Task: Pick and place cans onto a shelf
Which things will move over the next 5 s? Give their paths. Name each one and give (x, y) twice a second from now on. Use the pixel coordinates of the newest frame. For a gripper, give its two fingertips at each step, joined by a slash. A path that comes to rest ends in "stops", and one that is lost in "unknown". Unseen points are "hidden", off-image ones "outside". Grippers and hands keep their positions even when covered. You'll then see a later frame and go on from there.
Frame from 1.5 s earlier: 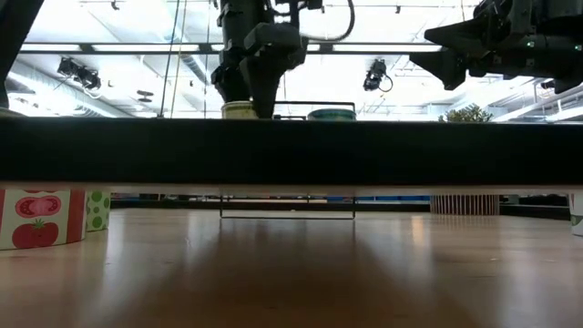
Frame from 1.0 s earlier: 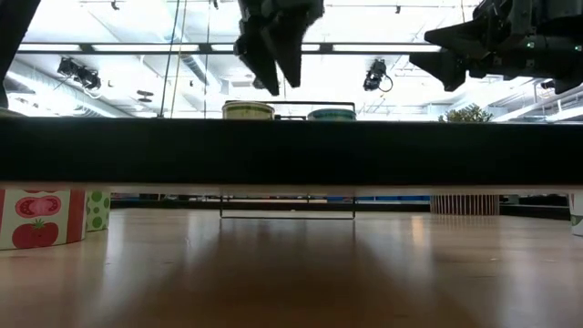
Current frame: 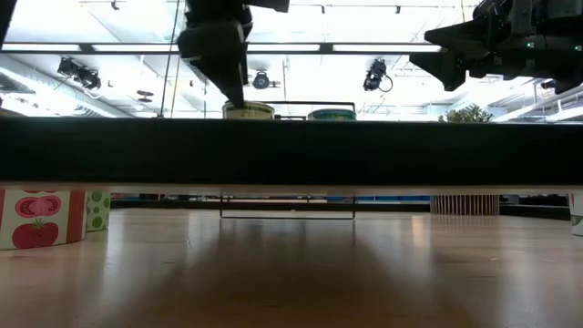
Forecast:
yellow can with green stripe: (249, 133) (250, 135) (252, 137) (253, 139) (254, 139) (254, 139) (255, 139) (255, 139) (250, 139) (253, 139) (260, 138)
robot's left gripper: (246, 85)/(243, 107) (256, 86)/(257, 109) (255, 92)/(252, 112) (257, 99)/(257, 123) (274, 84)/(272, 107) (252, 108)/(235, 120) (250, 123)/(232, 128) (255, 125)/(245, 127) (244, 127)/(265, 126) (252, 122)/(283, 116) (255, 103)/(271, 98)

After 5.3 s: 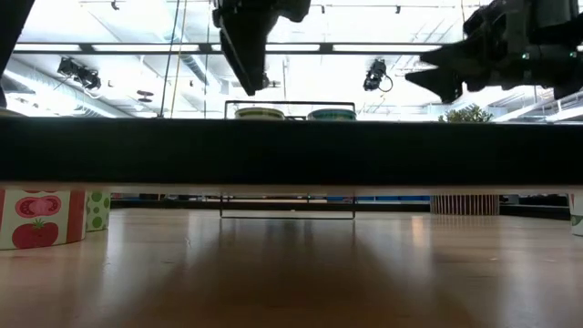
teal can: (332, 139) (332, 139) (332, 139) (330, 139) (329, 139) (329, 139) (324, 139) stops
robot's left gripper: (251, 96)/(257, 92) (231, 92)/(235, 91) (225, 91)/(227, 90) (223, 91)/(225, 90) (223, 91)/(225, 90) (223, 91)/(225, 90) (225, 91)/(227, 90) (210, 92)/(211, 85) (118, 89)/(99, 78) (19, 30)/(22, 11) outside
robot's right gripper: (417, 60)/(404, 77) (398, 102)/(388, 111) (366, 127)/(359, 132) (345, 137)/(340, 141) (359, 151)/(353, 149) (365, 156)/(357, 153) (361, 135)/(348, 137) (361, 129)/(349, 132) (389, 123)/(376, 123) stops

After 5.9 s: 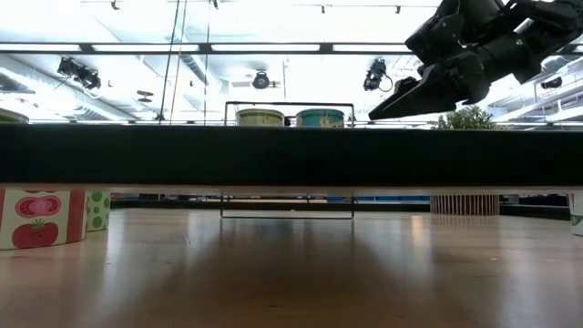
red and white tomato can: (36, 193) (36, 193) (36, 193) (36, 193) (36, 193) (36, 193) (36, 193) (60, 193) (67, 193) (72, 193) (72, 193)
green-dotted peas can: (77, 192) (77, 192) (77, 192) (80, 192) (88, 192) (95, 192) stops
robot's right gripper: (383, 111)/(369, 114) (383, 111)/(369, 114) (383, 111)/(369, 114) (383, 111)/(369, 114) (383, 111)/(369, 114) (377, 100)/(365, 106) (363, 53)/(355, 64) stops

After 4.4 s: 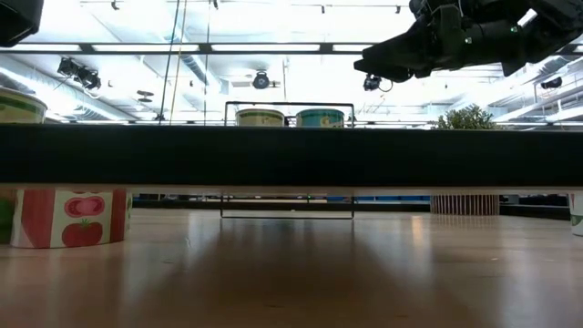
green oranges can: (5, 168) (5, 168) (5, 168) (12, 169) (17, 169) (26, 169) (36, 168) (36, 161) (20, 128) (30, 92) (144, 41)
red and white tomato can: (72, 193) (72, 193) (72, 193) (89, 193) (96, 193) (113, 193) (126, 193) (128, 193) (128, 194) (130, 194) (138, 192)
robot's left gripper: outside outside outside outside/(15, 142) outside/(29, 149) outside/(72, 163) outside/(68, 169) (0, 183)/(79, 165) (3, 181)/(76, 161) outside/(5, 73) (116, 67)/(159, 14)
robot's right gripper: (362, 53)/(355, 64) (362, 53)/(355, 64) (362, 53)/(355, 64) (362, 53)/(355, 64) (362, 53)/(355, 64) (362, 53)/(355, 64) (363, 54)/(356, 72) (366, 59)/(358, 78) (368, 55)/(358, 75) (369, 58)/(359, 77) (373, 74)/(362, 90)

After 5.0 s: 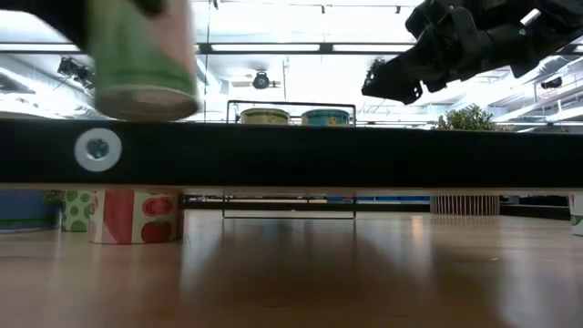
green oranges can: (144, 41) (267, 77) (291, 104) (303, 115) (303, 115) (303, 115) (285, 119) (273, 121) (278, 121) stops
robot's left gripper: (116, 67)/(159, 14) (241, 102)/(279, 68) (272, 149)/(312, 123) (269, 149)/(304, 122) (250, 113)/(275, 99) (234, 114)/(258, 96) (241, 111)/(266, 76) (229, 117)/(240, 115) (236, 117)/(251, 126) (251, 117)/(271, 121) (245, 114)/(268, 102)
robot's right gripper: (373, 74)/(362, 90) (378, 77)/(364, 94) (387, 71)/(369, 90) (395, 64)/(373, 85) (410, 84)/(377, 101) (394, 80)/(349, 95) (345, 94)/(313, 100) (347, 100)/(318, 103) (336, 108)/(316, 107) (338, 114)/(314, 109) (336, 121)/(315, 114)

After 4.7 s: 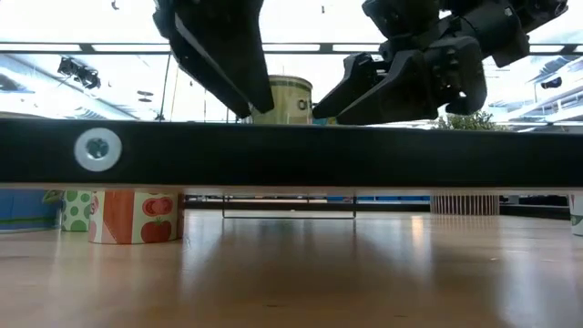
green oranges can: (281, 119) (282, 118) (282, 118) (273, 121) (268, 124) (268, 127) stops
robot's left gripper: (248, 117)/(270, 112) (244, 116)/(266, 106) (242, 120)/(266, 109) (228, 125)/(250, 121) (259, 110)/(283, 97) (260, 118)/(286, 115) (220, 101)/(234, 85) (106, 70)/(101, 75) (99, 68)/(102, 71) outside outside
robot's right gripper: (338, 120)/(315, 112) (343, 123)/(321, 119) (344, 91)/(313, 98) (333, 90)/(307, 97) (339, 82)/(309, 90) (320, 97)/(302, 103) (344, 97)/(320, 104) (362, 86)/(333, 94) (359, 82)/(331, 91) stops

